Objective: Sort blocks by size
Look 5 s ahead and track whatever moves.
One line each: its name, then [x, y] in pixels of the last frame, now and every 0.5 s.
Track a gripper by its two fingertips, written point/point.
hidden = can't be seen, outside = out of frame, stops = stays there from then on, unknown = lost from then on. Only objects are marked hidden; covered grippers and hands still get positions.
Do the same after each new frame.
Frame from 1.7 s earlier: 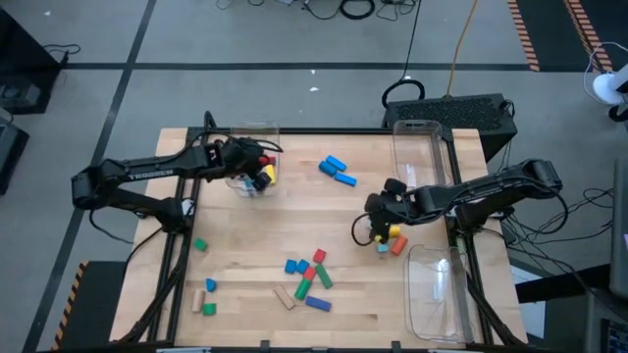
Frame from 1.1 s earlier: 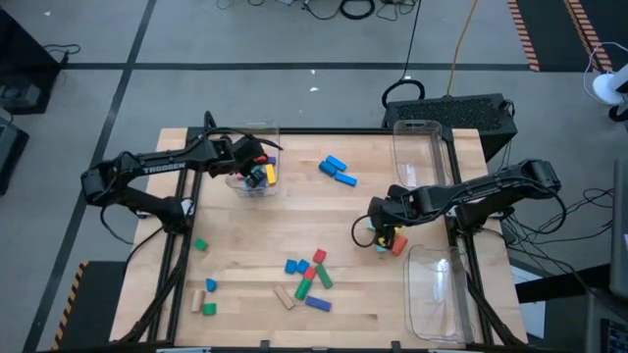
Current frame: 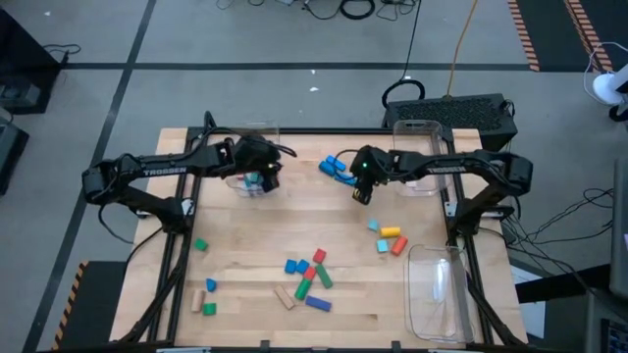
blue rectangular block: [345, 179] [345, 179] [343, 177] [338, 187] [330, 191] [323, 191] [322, 192] [319, 188] [303, 168] [268, 154] [258, 168]
robot's left gripper: [278, 153]/[283, 166] [292, 156]/[295, 169] [306, 173]/[307, 186] [316, 183]/[314, 196] [316, 185]/[315, 198] [319, 185]/[317, 198] [319, 186]/[317, 197] [318, 188]/[318, 195] [297, 163]/[299, 170] [263, 148]/[268, 154] [251, 148]/[256, 153]
robot's right gripper: [354, 185]/[358, 175] [351, 184]/[355, 174] [351, 185]/[352, 181] [346, 192]/[347, 187] [333, 194]/[334, 189] [330, 194]/[331, 189] [327, 195]/[328, 190] [326, 196]/[328, 188] [328, 181]/[336, 168] [338, 168]/[345, 158] [341, 171]/[348, 162]

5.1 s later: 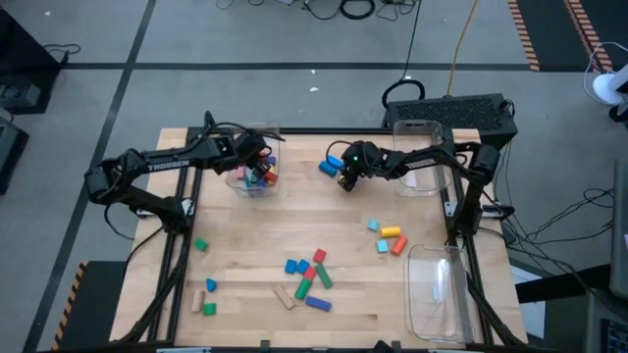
blue rectangular block: [336, 163] [336, 163] [336, 163] [336, 163] [335, 163] [328, 165] [318, 176] [313, 185] [312, 188] [318, 189] [323, 188]
blue cylinder: [328, 169] [328, 169] [328, 169] [328, 169] [328, 169] [320, 179] [306, 199] [288, 223] [269, 248] [251, 272] [235, 296]
robot's left gripper: [250, 148]/[256, 153] [250, 148]/[258, 156] [262, 150]/[269, 159] [270, 150]/[278, 159] [274, 152]/[282, 161] [277, 154]/[283, 165] [292, 168]/[295, 180] [303, 180]/[303, 193] [304, 185]/[304, 192] [303, 187]/[303, 188] [254, 247]/[254, 247]
robot's right gripper: [341, 171]/[349, 161] [340, 168]/[345, 162] [341, 168]/[344, 163] [340, 169]/[345, 162] [341, 171]/[344, 167] [336, 171]/[338, 167] [323, 181]/[324, 176] [319, 190]/[320, 185] [317, 190]/[318, 185] [314, 190]/[316, 182] [322, 192]/[323, 189]

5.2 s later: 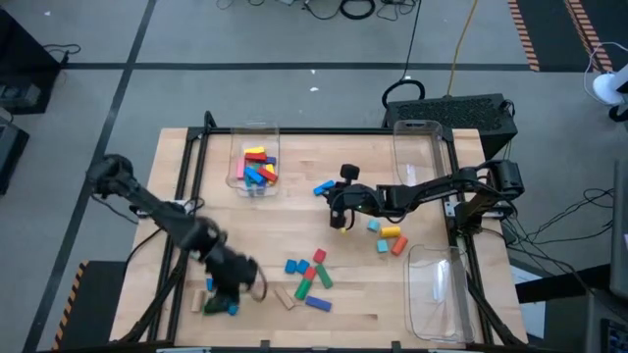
blue rectangular block: [324, 187] [324, 187] [324, 187] [324, 187] [323, 187] [322, 186] [318, 188] [308, 189] [297, 190] stops
robot's left gripper: [239, 305]/[238, 305] [230, 350]/[230, 350] [241, 336]/[241, 336] [255, 285]/[255, 285] [271, 215]/[272, 219] [274, 191]/[278, 202] [286, 182]/[289, 193] [285, 179]/[287, 191] [291, 183]/[292, 195] [292, 185]/[293, 196] [292, 189]/[292, 193]
robot's right gripper: [321, 192]/[321, 189] [317, 193]/[318, 190] [321, 188]/[321, 185] [328, 187]/[328, 177] [324, 190]/[324, 177] [326, 192]/[325, 185] [318, 185]/[318, 183] [304, 188]/[304, 186] [299, 190]/[299, 188] [297, 192]/[298, 190] [296, 194]/[296, 192]

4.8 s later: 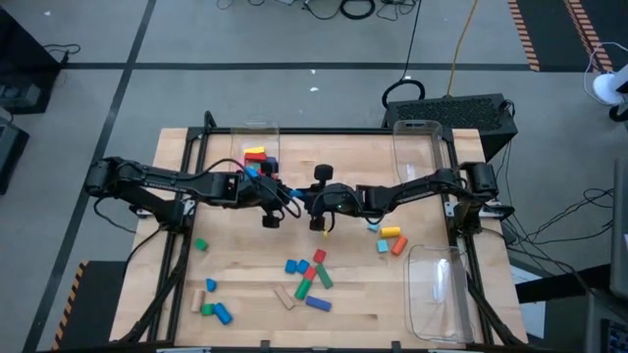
blue rectangular block: [294, 193] [296, 187] [272, 161] [253, 167] [241, 176] [240, 178] [239, 178] hidden [239, 178] stops
robot's left gripper: [292, 189]/[292, 194] [293, 182]/[293, 186] [271, 160]/[273, 164] [257, 163]/[260, 166] [250, 165]/[254, 169] [264, 161]/[268, 165] [276, 159]/[280, 164] [285, 166]/[288, 172] [291, 204]/[292, 211] [298, 237]/[298, 244] [296, 255]/[296, 262]
robot's right gripper: [296, 194]/[296, 191] [297, 190]/[298, 183] [321, 174]/[328, 164] [315, 201]/[319, 189] [308, 208]/[310, 196] [306, 208]/[308, 198] [304, 212]/[307, 202] [304, 225]/[305, 214] [306, 251]/[305, 240] [315, 262]/[319, 253] [321, 273]/[328, 265]

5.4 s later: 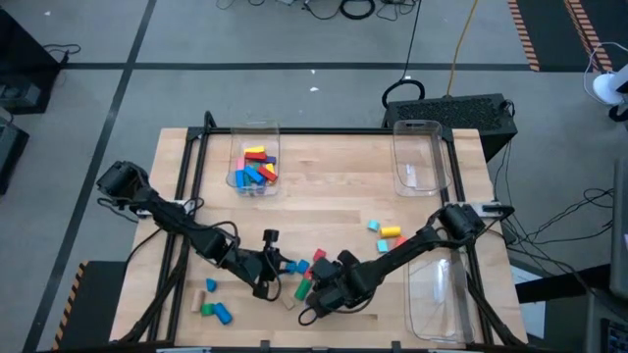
green rectangular block: hidden hidden hidden [320, 265] [313, 253] [310, 251] [308, 251] [307, 250] [305, 227] [281, 185] hidden
robot's left gripper: [293, 263]/[292, 270] [293, 263]/[292, 270] [294, 257]/[294, 264] [295, 256]/[294, 263] [299, 243]/[301, 252] [306, 240]/[309, 257] [310, 245]/[311, 256] [311, 249]/[312, 253] [310, 229]/[310, 233] [280, 178]/[283, 182] [259, 158]/[262, 161]
robot's right gripper: [317, 280]/[324, 272] [321, 282]/[328, 274] [325, 278]/[328, 274] [320, 265]/[323, 261] [314, 251]/[316, 247] [312, 251]/[314, 247] [312, 253]/[314, 249] [312, 253]/[314, 249] [312, 253]/[322, 243] [328, 243]/[340, 233] [331, 244]/[342, 234]

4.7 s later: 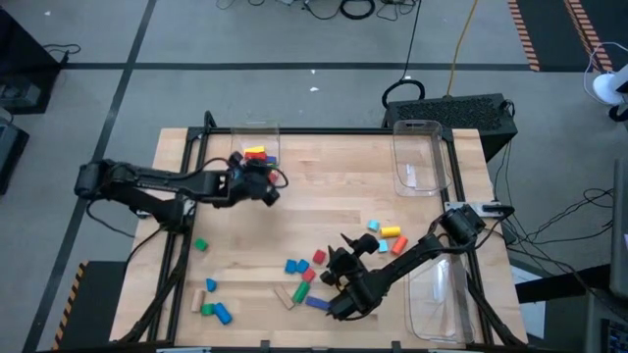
robot's left gripper: [268, 167]/[271, 169] [253, 158]/[257, 161] [249, 158]/[255, 163] [266, 182]/[271, 189] [261, 237]/[260, 247] [260, 252]/[260, 261] [267, 271]/[264, 280] [279, 291]/[274, 300] [286, 287]/[276, 303] [285, 286]/[279, 298] [286, 281]/[283, 288]
robot's right gripper: [330, 244]/[342, 234] [330, 245]/[342, 235] [321, 251]/[331, 239] [311, 266]/[317, 252] [282, 294]/[285, 277] [284, 300]/[289, 285] [288, 301]/[293, 286] [293, 300]/[297, 284] [294, 300]/[298, 284] [295, 299]/[300, 283] [302, 295]/[306, 279]

